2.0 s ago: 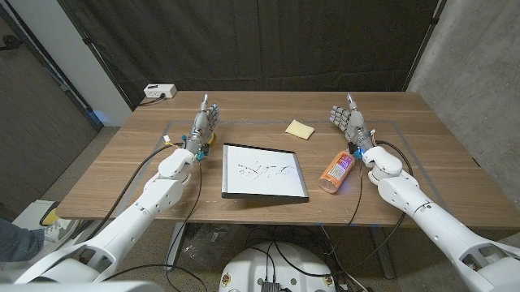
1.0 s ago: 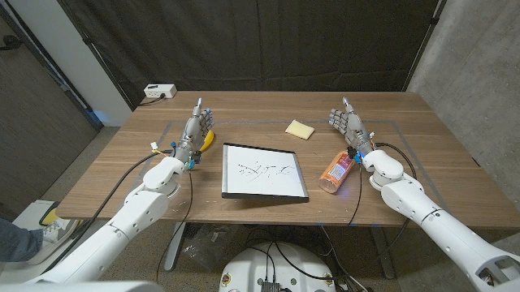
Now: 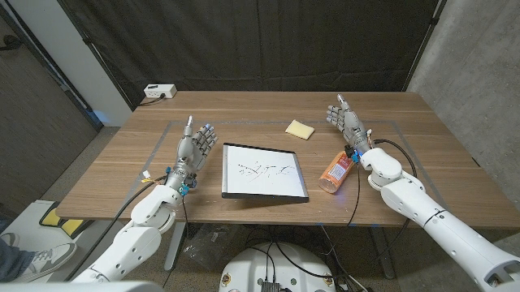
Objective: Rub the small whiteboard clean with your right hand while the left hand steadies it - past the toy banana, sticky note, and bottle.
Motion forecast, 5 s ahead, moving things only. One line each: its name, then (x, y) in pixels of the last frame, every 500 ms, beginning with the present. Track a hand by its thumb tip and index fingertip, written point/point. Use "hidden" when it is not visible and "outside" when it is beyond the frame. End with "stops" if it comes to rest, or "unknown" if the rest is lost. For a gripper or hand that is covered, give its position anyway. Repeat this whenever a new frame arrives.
left robot hand: (191, 116)/(209, 125) (189, 131)/(206, 143) (187, 141)/(202, 157) (189, 147)/(203, 164) (191, 150)/(203, 168) (197, 153)/(206, 170) (206, 154)/(213, 170) (215, 152)/(219, 168) (222, 150)/(223, 165) (227, 153)/(226, 164) (233, 152)/(229, 163)
right robot hand: (339, 94)/(328, 107) (338, 95)/(328, 108) (336, 96)/(327, 109) (334, 97)/(326, 110) (333, 98)/(325, 111) (333, 99)/(325, 111) (333, 99)/(326, 112) (333, 100)/(326, 113) (334, 103)/(328, 116) (335, 104)/(329, 118) (339, 106)/(331, 120)

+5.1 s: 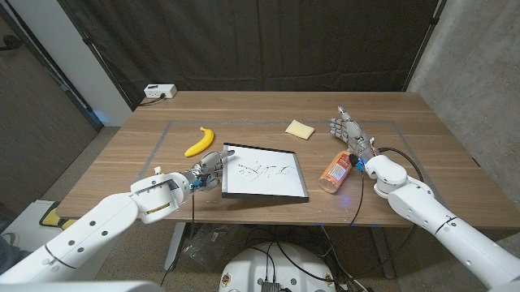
right robot hand: (340, 106)/(331, 120) (343, 107)/(334, 121) (345, 106)/(336, 118) (342, 101)/(337, 111) (328, 95)/(331, 98) (309, 98)/(316, 89) (295, 104)/(303, 90) (291, 108)/(299, 92) (287, 112)/(295, 94) (287, 117)/(292, 98) (289, 122)/(294, 104)

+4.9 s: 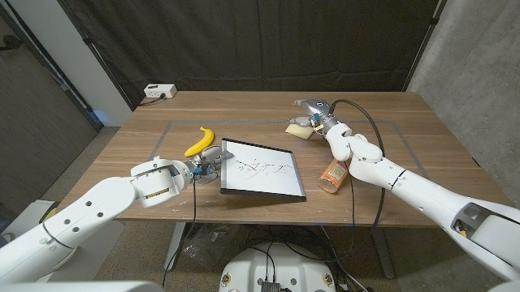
pale yellow sponge pad: (300, 130) (300, 130) (300, 130) (300, 130) (300, 130) (301, 129) (299, 128) (295, 127) (294, 128) (295, 135) (292, 147)
right robot hand: (289, 121)/(293, 103) (290, 125)/(295, 107) (290, 130)/(297, 113) (292, 133)/(297, 117) (294, 134)/(297, 121) (294, 131)/(297, 123) (291, 128)/(296, 122) (289, 126)/(293, 120) (290, 127)/(294, 121) (292, 135)/(297, 129) (291, 146)/(295, 140)

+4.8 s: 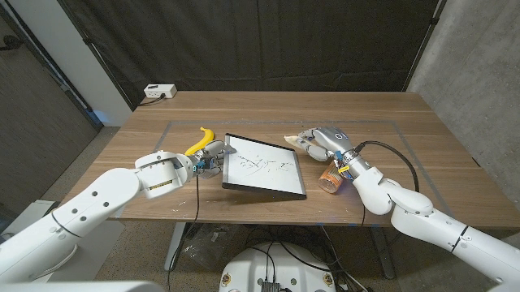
small black-framed whiteboard: (262, 166) (265, 165) (266, 165) (266, 163) (268, 161) (269, 160) stops
pale yellow sponge pad: (296, 142) (288, 154) (283, 158) (275, 156) (273, 152) (273, 151) (273, 153) (276, 151) (279, 149) (283, 148) (276, 153)
left robot hand: (236, 151)/(232, 153) (240, 149)/(236, 152) (240, 148)/(236, 151) (242, 146)/(238, 149) (243, 144)/(239, 146) (246, 142)/(241, 145) stops
right robot hand: (293, 141)/(298, 135) (287, 153)/(289, 147) (281, 157)/(283, 151) (274, 156)/(274, 150) (272, 153)/(273, 147) (273, 151)/(274, 146) (273, 154)/(274, 148) (276, 153)/(277, 147) (280, 152)/(281, 146) (284, 152)/(285, 146) (277, 156)/(278, 150)

